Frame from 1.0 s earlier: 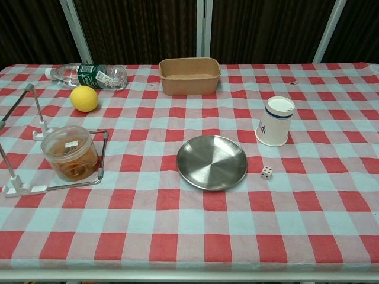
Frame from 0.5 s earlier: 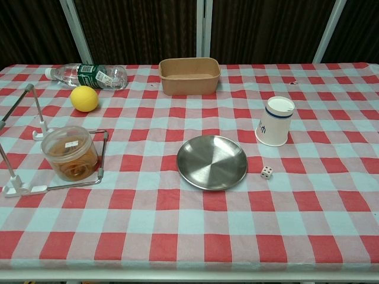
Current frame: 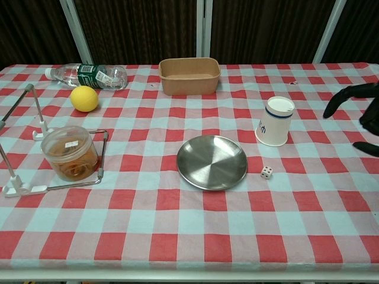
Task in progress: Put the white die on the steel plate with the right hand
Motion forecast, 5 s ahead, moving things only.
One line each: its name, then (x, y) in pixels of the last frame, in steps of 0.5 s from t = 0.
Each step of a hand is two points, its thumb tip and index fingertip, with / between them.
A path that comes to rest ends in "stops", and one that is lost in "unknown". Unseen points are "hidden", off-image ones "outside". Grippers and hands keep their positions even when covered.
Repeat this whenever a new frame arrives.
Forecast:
white die: (266, 173) (266, 173) (266, 173) (258, 164) (218, 157) (213, 163) (213, 163) (213, 163) (213, 163) hidden hidden
white paper cup with blue stripe: (275, 122) (275, 122) (275, 122) (275, 122) (275, 122) (275, 122) (275, 122) (274, 120) (262, 119) (220, 141) (210, 147)
right robot hand: (354, 144)/(325, 117) (298, 165)/(280, 151) (275, 173)/(260, 163) (262, 167)/(253, 160) (221, 159)/(213, 153) (232, 128)/(200, 83) (306, 111)/(293, 73) (287, 123)/(276, 87) (271, 118)/(260, 93) (230, 141)/(213, 115) (220, 148)/(203, 122)

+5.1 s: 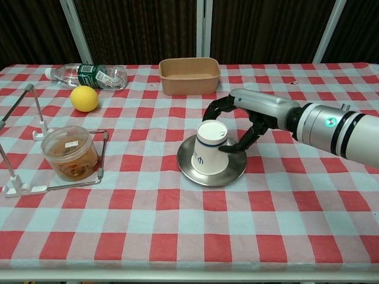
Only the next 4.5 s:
white paper cup with blue stripe: (210, 148) (214, 145) (215, 146) (218, 143) (216, 142) (212, 148) (211, 149) (220, 136) (263, 112) (264, 118)
right robot hand: (220, 149)/(203, 122) (224, 145)/(207, 119) (225, 146)/(207, 120) (228, 143)/(210, 118) (227, 141)/(209, 117) (223, 148)/(204, 122) (222, 149)/(202, 123) (231, 136)/(213, 110) (282, 106)/(271, 76) (324, 88)/(314, 40)

